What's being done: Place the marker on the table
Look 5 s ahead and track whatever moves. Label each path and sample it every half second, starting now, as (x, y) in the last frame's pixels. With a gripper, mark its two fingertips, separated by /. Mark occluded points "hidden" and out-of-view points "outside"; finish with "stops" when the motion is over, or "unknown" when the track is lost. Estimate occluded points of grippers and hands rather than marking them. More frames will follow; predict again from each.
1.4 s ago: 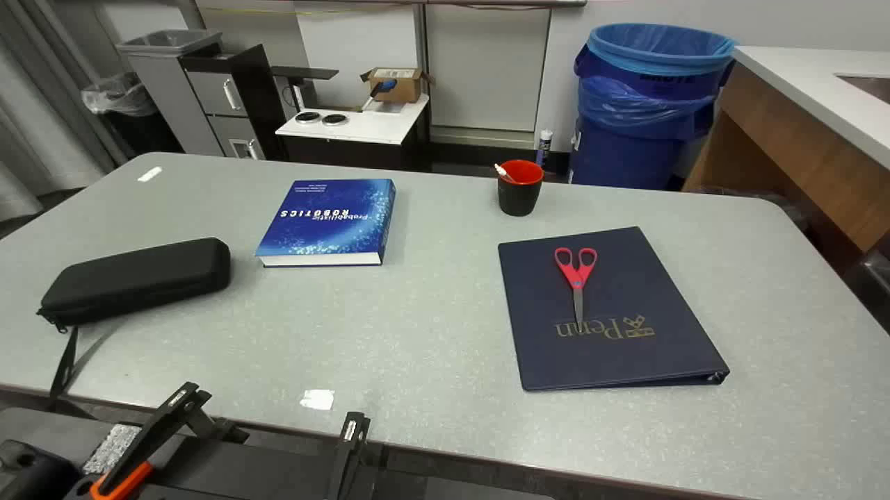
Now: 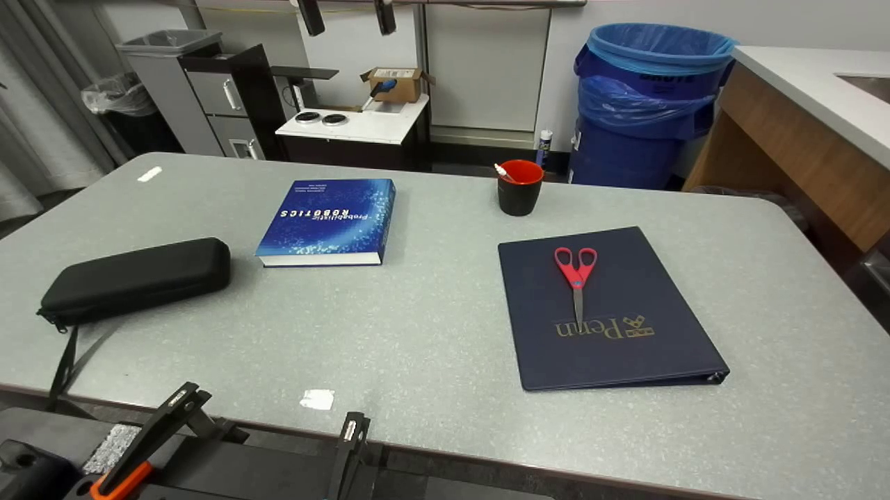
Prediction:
white and gray marker: (512, 182) (512, 182) (512, 182) (512, 182) (512, 182) (512, 182) (513, 183) (511, 175) (503, 150) (481, 140) (462, 181)
gripper: (389, 29)/(322, 31) (433, 84)/(378, 91) (491, 140)/(451, 142) (495, 142)/(456, 143) (507, 159)/(476, 152) (511, 170)/(487, 160) (510, 172)/(496, 165) (505, 174)/(502, 173) (512, 145)/(508, 144) (468, 116)/(463, 115) (455, 152)/(449, 153)

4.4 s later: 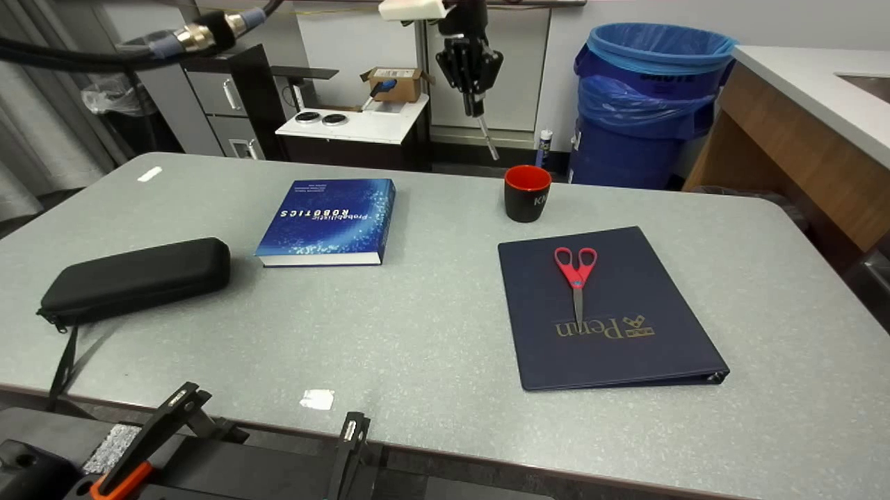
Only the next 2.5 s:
white and gray marker: (487, 133) (461, 169) (466, 226) (475, 232) stops
gripper: (479, 115)/(474, 114) (453, 143)/(447, 144) (458, 200)/(452, 201) (474, 191)/(460, 193) (482, 166)/(453, 170) (482, 166)/(453, 170)

